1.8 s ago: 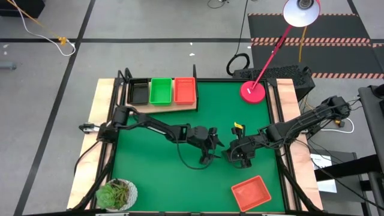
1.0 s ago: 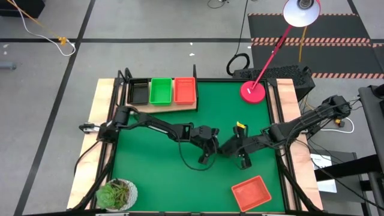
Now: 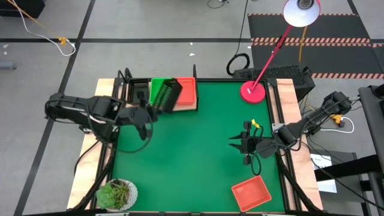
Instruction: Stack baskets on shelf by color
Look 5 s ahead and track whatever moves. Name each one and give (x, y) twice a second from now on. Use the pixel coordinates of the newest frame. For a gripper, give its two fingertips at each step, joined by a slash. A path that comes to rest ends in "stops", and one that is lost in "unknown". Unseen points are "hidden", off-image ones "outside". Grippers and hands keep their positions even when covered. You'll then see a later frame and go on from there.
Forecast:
black plastic basket: (167, 96) (145, 79) (137, 84) (137, 87) (137, 88) stops
robot's left gripper: (161, 111)/(161, 111) (144, 94)/(144, 94) (136, 97)/(136, 98) (136, 99)/(136, 99) (137, 99)/(137, 100) (136, 95)/(137, 101) (142, 92)/(146, 99) (165, 104)/(167, 109) (171, 112)/(173, 117) (176, 117)/(178, 123) (176, 119)/(178, 124)
robot's right gripper: (229, 143)/(229, 139) (228, 142)/(229, 137) (228, 142)/(229, 137) (228, 142)/(228, 138) (228, 142)/(228, 138) (227, 142)/(228, 138) (225, 153)/(225, 148) (230, 177)/(230, 171) (228, 202)/(229, 196) (238, 205)/(240, 199) (237, 202)/(240, 195)

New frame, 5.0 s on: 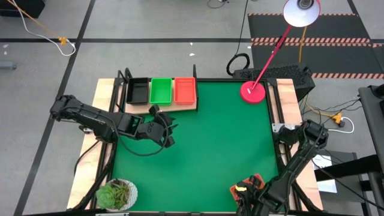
red plastic basket: (250, 191) (247, 190) (247, 188) (246, 184) (238, 165) (218, 128) (204, 86) (189, 77) (184, 76) (184, 82) (184, 84)
robot's left gripper: (176, 119)/(178, 124) (176, 119)/(178, 124) (176, 119)/(178, 124) (176, 119)/(178, 124) (176, 120)/(178, 126) (174, 122)/(176, 128) (161, 111)/(163, 117) (156, 105)/(158, 110) stops
robot's right gripper: (237, 202)/(240, 195) (237, 205)/(239, 198) (237, 204)/(239, 198) (237, 204)/(239, 198) (237, 191)/(237, 190) (220, 146)/(220, 146) (203, 105)/(203, 105) (189, 92)/(189, 91) (184, 89)/(184, 89) (183, 94)/(183, 94) (184, 98)/(184, 98)

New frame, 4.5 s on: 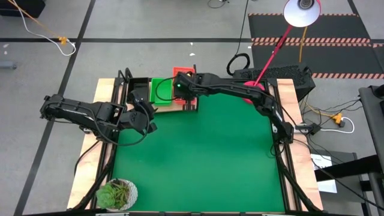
red plastic basket: (184, 82) (184, 84) (184, 87) stops
robot's left gripper: (155, 102)/(158, 108) (155, 103)/(158, 108) (155, 103)/(158, 108) (156, 103)/(159, 108) (172, 119)/(172, 120) (166, 133)/(166, 133) (163, 138)/(163, 138) (158, 137)/(158, 137) (153, 135)/(153, 135) (150, 133)/(150, 133) (147, 133)/(147, 133)
robot's right gripper: (183, 94)/(183, 94) (184, 98)/(184, 98) (182, 100)/(182, 97) (183, 109)/(183, 104) (207, 131)/(207, 131) (226, 134)/(226, 134) (231, 137)/(231, 137) (234, 136)/(234, 136) (241, 131)/(241, 131) (242, 131)/(242, 131) (241, 127)/(241, 127)

